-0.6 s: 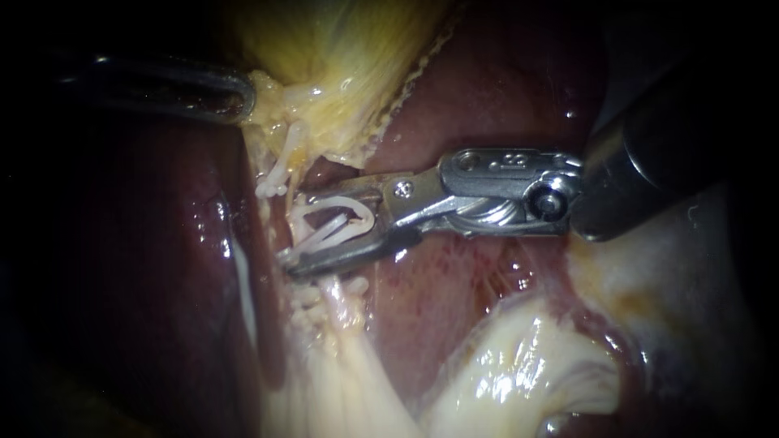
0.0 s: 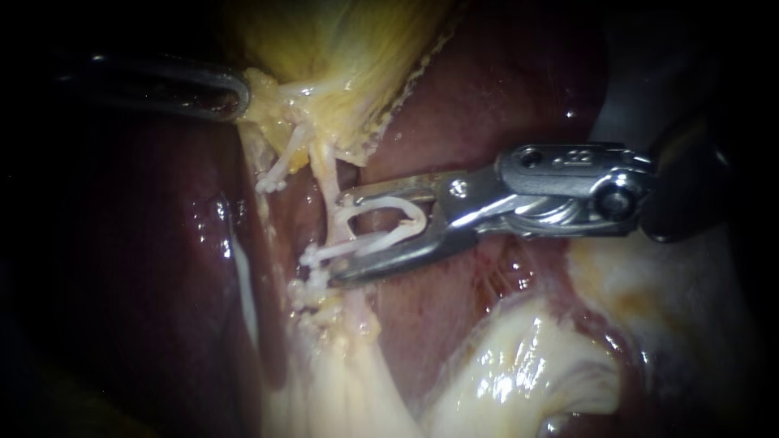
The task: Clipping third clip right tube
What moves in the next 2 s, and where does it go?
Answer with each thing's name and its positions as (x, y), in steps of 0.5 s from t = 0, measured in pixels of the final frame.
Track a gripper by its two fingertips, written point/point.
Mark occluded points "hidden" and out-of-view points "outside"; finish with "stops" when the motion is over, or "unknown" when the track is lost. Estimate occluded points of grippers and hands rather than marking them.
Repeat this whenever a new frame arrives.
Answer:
white surgical clip: (383, 224) (385, 195) (336, 179) (331, 155) (330, 153)
right gripper: (340, 201)/(331, 280) (344, 172)/(341, 237) (293, 162)/(282, 212) (284, 144)/(274, 181) (284, 150)/(279, 168)

